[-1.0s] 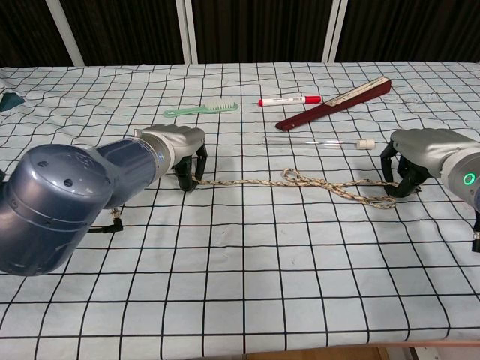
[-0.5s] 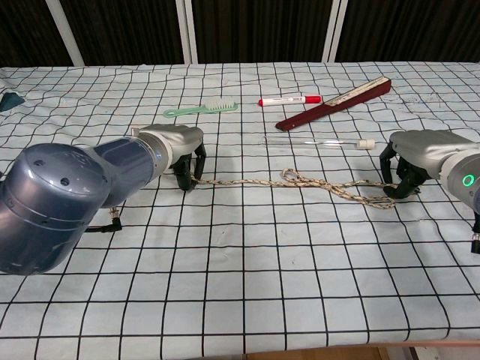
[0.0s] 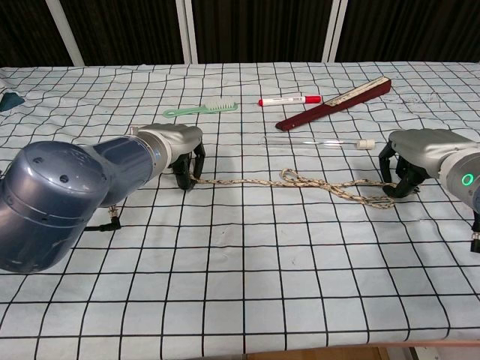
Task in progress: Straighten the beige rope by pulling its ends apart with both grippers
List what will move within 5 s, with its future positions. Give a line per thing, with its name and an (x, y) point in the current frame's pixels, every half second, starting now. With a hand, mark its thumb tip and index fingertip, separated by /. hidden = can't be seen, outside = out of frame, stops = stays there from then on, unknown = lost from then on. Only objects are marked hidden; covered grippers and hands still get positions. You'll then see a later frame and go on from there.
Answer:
beige rope: (315, 184) (317, 182) (313, 158) (305, 133) (304, 129) (293, 158) (291, 150) (291, 162) stops
left robot hand: (189, 184)/(196, 178) (190, 182)/(197, 176) (174, 150)/(182, 144) (131, 117)/(138, 112) (100, 110)/(107, 104) (82, 115)/(89, 110) (78, 121)/(85, 115) (80, 136)/(87, 132) (84, 147)/(93, 141) (88, 133)/(102, 91) outside
right robot hand: (385, 190)/(389, 183) (389, 183)/(392, 177) (421, 165)/(424, 159) outside outside outside outside outside outside outside outside

